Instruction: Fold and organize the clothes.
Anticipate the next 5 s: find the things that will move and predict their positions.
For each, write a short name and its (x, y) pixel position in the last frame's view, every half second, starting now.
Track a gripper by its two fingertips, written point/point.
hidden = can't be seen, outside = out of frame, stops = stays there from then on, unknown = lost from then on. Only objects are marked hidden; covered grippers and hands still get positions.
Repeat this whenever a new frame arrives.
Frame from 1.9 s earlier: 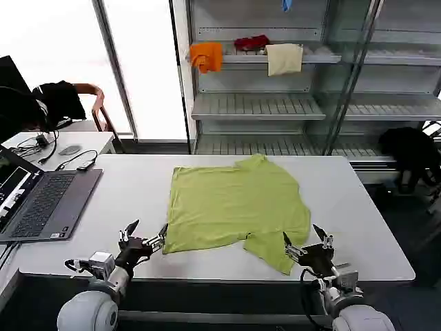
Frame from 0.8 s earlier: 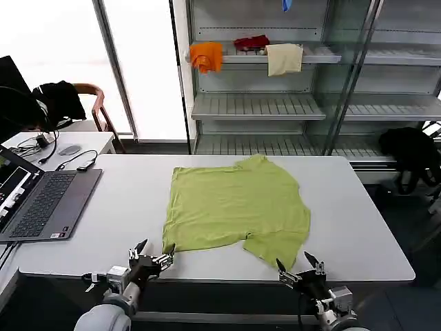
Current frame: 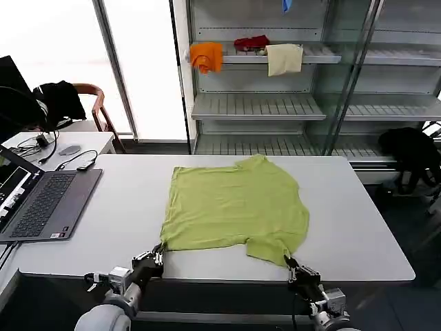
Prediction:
green T-shirt: (238, 209) (237, 205) (238, 196) (236, 192) (236, 192) (236, 192) (236, 192) (236, 192) (236, 192) (234, 196) (229, 211)
robot's left gripper: (165, 242)/(165, 242) (167, 226)/(167, 226) (166, 205)/(167, 205) (168, 199)/(168, 199) (160, 200)/(181, 201) (159, 198)/(180, 200) (161, 207)/(182, 210) (160, 211)/(181, 214) (171, 215)/(171, 215) (169, 217)/(169, 217) (159, 232)/(159, 232)
robot's right gripper: (283, 252)/(283, 252) (283, 229)/(283, 229) (285, 207)/(285, 207) (281, 192)/(281, 192) (267, 184)/(288, 181) (268, 177)/(289, 174) (282, 195)/(304, 192) (300, 208)/(304, 207) (301, 212)/(301, 212) (300, 215)/(300, 215) (296, 236)/(296, 236)

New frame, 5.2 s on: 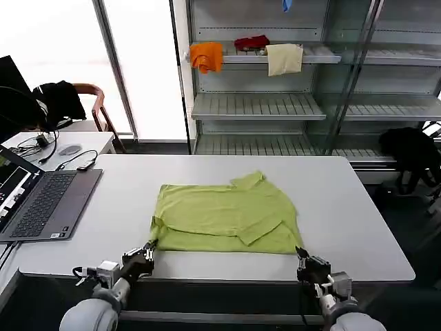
green T-shirt: (227, 217) (225, 227) (224, 228) (224, 228) (224, 228) (224, 228) (224, 228) (224, 228) (222, 228) (221, 227) (221, 233)
robot's left gripper: (157, 241)/(158, 241) (143, 254)/(166, 259) (132, 252)/(157, 256) (130, 221)/(155, 224) (143, 189)/(164, 192) (147, 191)/(167, 193) (150, 194)/(165, 196) (160, 198)/(160, 198) (159, 194)/(159, 194) (157, 193)/(157, 193) (154, 203)/(154, 203)
robot's right gripper: (295, 245)/(295, 245) (283, 260)/(305, 254) (288, 255)/(314, 249) (284, 213)/(309, 210) (264, 182)/(285, 181) (251, 178)/(271, 176) (254, 180)/(265, 178) (258, 183)/(258, 183) (253, 180)/(253, 180) (245, 174)/(245, 174) (261, 193)/(261, 193)

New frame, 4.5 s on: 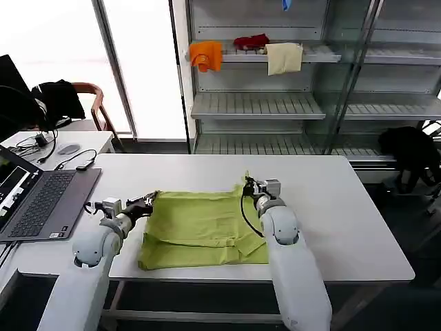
green T-shirt: (221, 227) (221, 233) (221, 238) (221, 241) (222, 241) (222, 241) (222, 241) (206, 238) (189, 236) (173, 233) (147, 229)
robot's left gripper: (157, 193)/(157, 193) (154, 203)/(154, 203) (153, 216)/(153, 216) (146, 224)/(167, 229) (137, 224)/(159, 230) (135, 228)/(159, 229) (140, 233)/(157, 231) (150, 236)/(150, 236) (147, 230)/(147, 230) (105, 208)/(105, 208) (78, 191)/(78, 191)
robot's right gripper: (245, 174)/(245, 174) (261, 193)/(261, 193) (267, 210)/(267, 210) (259, 221)/(282, 218) (276, 223)/(300, 218) (289, 202)/(315, 199) (288, 195)/(313, 193) (287, 191)/(313, 190) (290, 190)/(315, 189) (292, 193)/(317, 192) (289, 196)/(314, 195)

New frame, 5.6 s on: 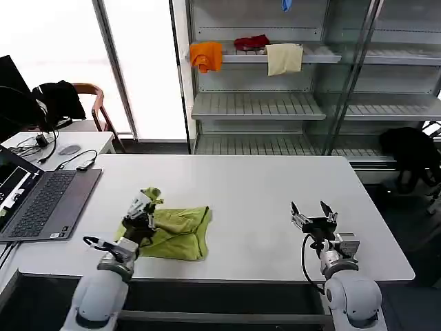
green T-shirt: (163, 230) (167, 231) (170, 232) (171, 232) (171, 232) (171, 232) (171, 232) (171, 232) (153, 226) (114, 215) (85, 205)
robot's left gripper: (154, 202)/(154, 202) (189, 214)/(189, 214) (194, 215)/(216, 225) (206, 217)/(229, 225) (155, 206)/(179, 211) (131, 214)/(154, 216) (136, 222)/(151, 222) (150, 226)/(150, 226) (140, 218)/(140, 218) (80, 191)/(80, 191) (80, 182)/(81, 182)
robot's right gripper: (293, 199)/(318, 198) (290, 199)/(315, 198) (290, 201)/(314, 200) (288, 202)/(313, 201) (284, 201)/(308, 200) (281, 200)/(305, 198) (282, 202)/(306, 200) (283, 200)/(308, 198) (286, 200)/(310, 198) (284, 202)/(308, 200) (289, 208)/(313, 206)

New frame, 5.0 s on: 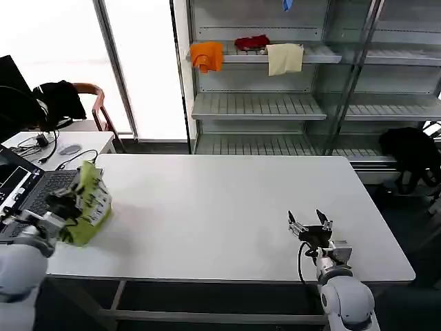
green T-shirt: (85, 205) (138, 220) (196, 212) (226, 210) (232, 214) (232, 214) (233, 214) (235, 213) stops
robot's left gripper: (80, 182)/(81, 182) (163, 210)/(164, 210) (222, 203)/(223, 203) (240, 186)/(262, 195) (212, 171)/(235, 176) (146, 181)/(169, 183) (131, 184)/(153, 186) (129, 188)/(152, 189) (128, 189)/(151, 191) (127, 195)/(150, 196) (134, 199)/(156, 198)
robot's right gripper: (289, 208)/(313, 206) (299, 212)/(324, 211) (297, 206)/(322, 205) (289, 206)/(313, 204) (261, 207)/(283, 207) (263, 215)/(263, 215) (261, 216)/(261, 216) (264, 206)/(264, 206) (257, 210)/(278, 209) (285, 217)/(308, 215) (313, 212)/(338, 207)

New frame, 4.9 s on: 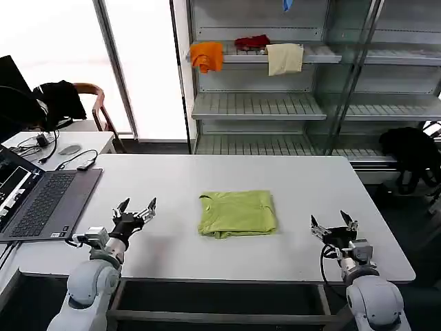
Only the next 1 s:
robot's right gripper: (311, 212)/(336, 208) (324, 209)/(350, 204) (324, 205)/(350, 199)

